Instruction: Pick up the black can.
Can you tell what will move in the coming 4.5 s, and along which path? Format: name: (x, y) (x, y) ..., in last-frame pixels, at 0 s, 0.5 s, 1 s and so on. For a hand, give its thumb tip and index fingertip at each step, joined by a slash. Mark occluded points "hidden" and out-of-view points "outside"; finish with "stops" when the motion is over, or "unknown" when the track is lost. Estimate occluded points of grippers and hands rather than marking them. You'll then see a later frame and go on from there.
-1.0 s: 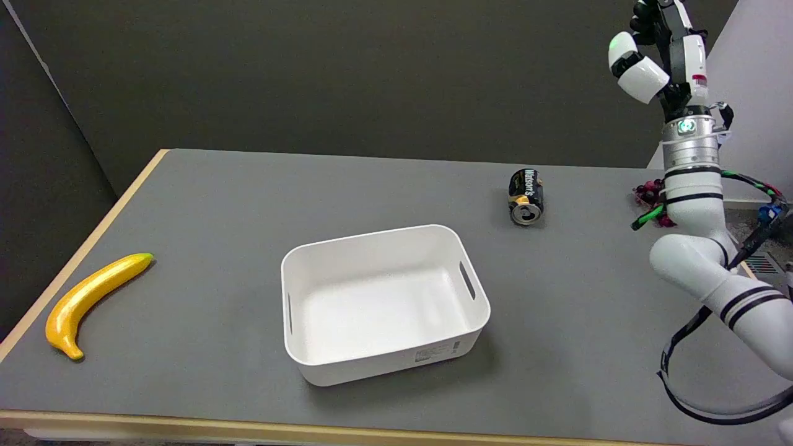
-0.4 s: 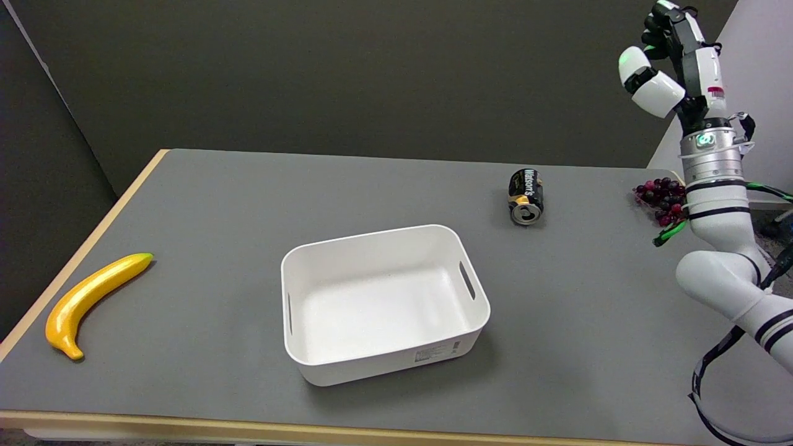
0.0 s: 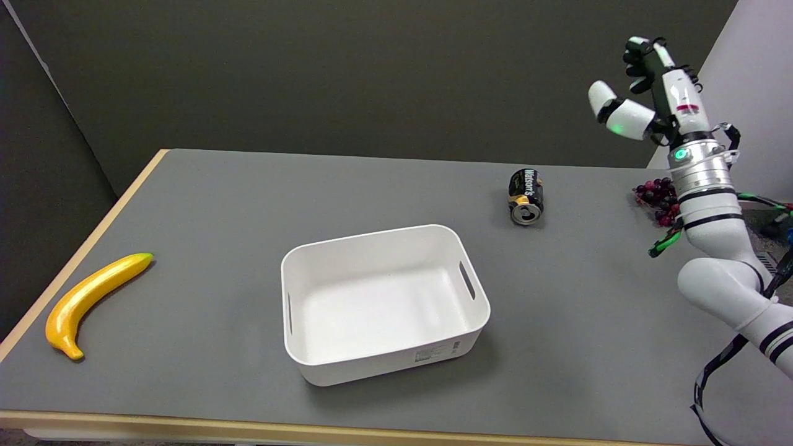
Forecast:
white five-fingered robot hand: (597, 84)/(631, 42) (566, 118)/(603, 83) (550, 119)/(600, 93) (525, 146)/(579, 129) (518, 160)/(571, 144) (511, 173)/(564, 159) (506, 176)/(555, 164) (502, 180)/(547, 168) (506, 198)/(545, 176) (508, 213)/(544, 182)

